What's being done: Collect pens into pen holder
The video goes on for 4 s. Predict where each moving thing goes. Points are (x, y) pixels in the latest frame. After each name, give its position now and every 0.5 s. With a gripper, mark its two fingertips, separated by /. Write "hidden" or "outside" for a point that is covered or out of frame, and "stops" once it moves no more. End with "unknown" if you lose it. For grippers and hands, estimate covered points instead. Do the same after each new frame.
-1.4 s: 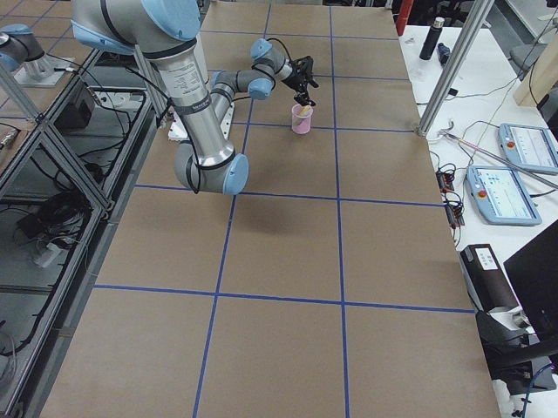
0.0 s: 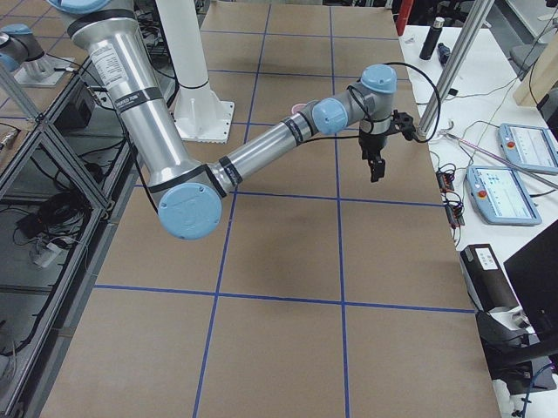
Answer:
robot's right gripper: (365, 158)/(373, 179) (336, 230)/(348, 256) (297, 271)/(302, 301) (294, 278)/(297, 309) stops

